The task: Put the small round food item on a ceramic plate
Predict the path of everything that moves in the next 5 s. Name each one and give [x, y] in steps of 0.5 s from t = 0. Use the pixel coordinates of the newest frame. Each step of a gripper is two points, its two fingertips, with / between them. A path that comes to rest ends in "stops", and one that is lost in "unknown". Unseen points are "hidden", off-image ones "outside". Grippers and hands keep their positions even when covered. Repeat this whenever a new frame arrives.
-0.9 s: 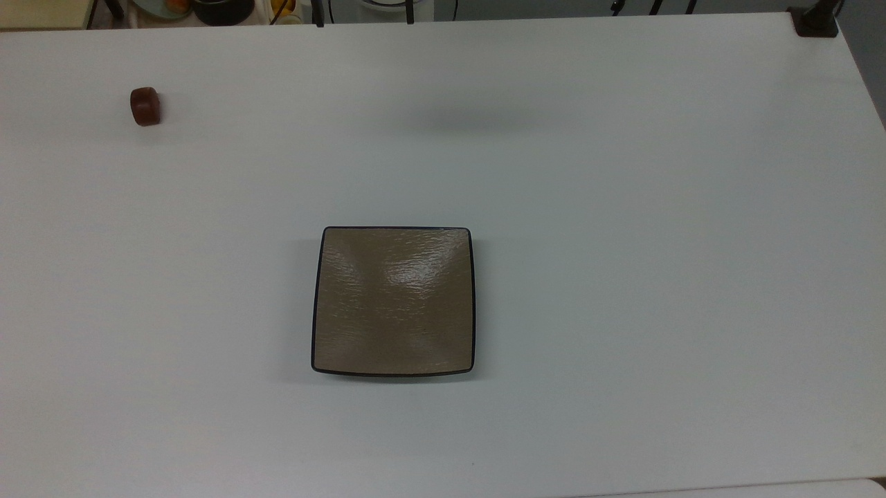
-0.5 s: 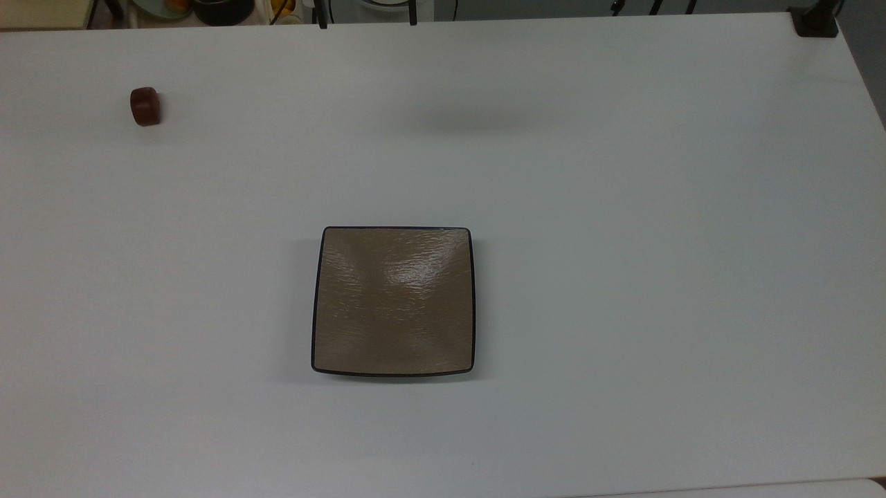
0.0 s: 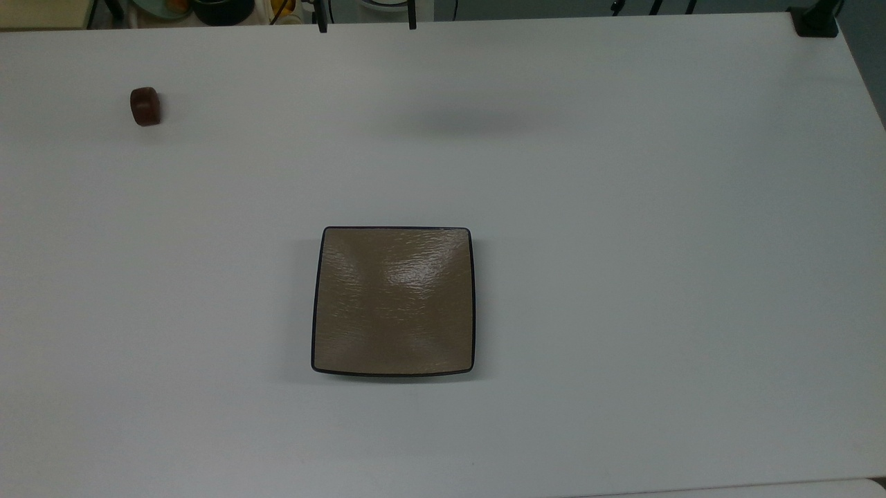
small reddish-brown food piece: [145, 107] [145, 107] [145, 107] [145, 107] [145, 107] [145, 107] [145, 107] [145, 107] [143, 108] [132, 98] [123, 59]
gripper: [326, 29]/[407, 27] [315, 18]/[392, 4] [218, 2]/outside [136, 11]/outside [110, 45]/[175, 37] [108, 70]/[170, 65] [113, 96]/[171, 90] [125, 108]/[169, 103] [138, 109]/[155, 107] [125, 102]/[140, 100] [112, 63]/[133, 61]

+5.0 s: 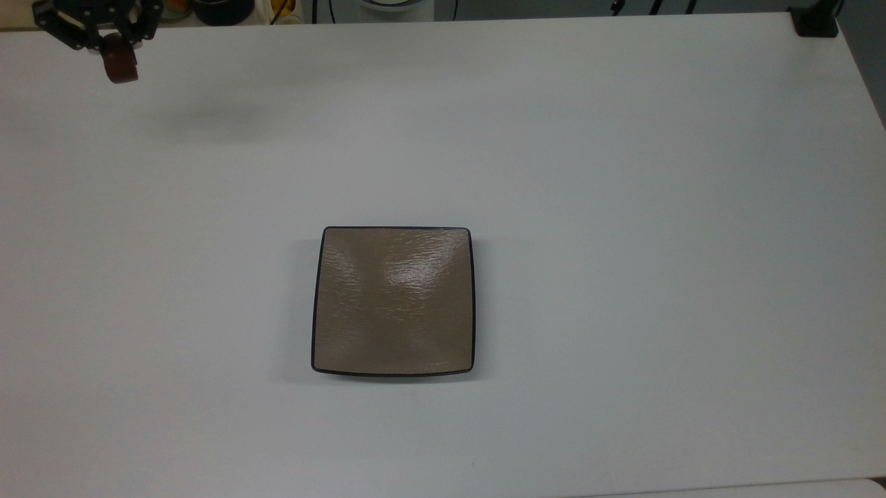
small reddish-brown food piece: [119, 59] [177, 49] [253, 94] [323, 201] [369, 258] [395, 299] [400, 311] stops
gripper: [111, 64]/[132, 61] [167, 53]/[189, 50] [242, 97]/[265, 95] [314, 209]/[336, 208] [363, 269]/[384, 269] [385, 302]/[405, 301] [382, 311]/[415, 309] [367, 308]/[430, 304] [349, 233]/[422, 231] [307, 6]/[391, 9] outside

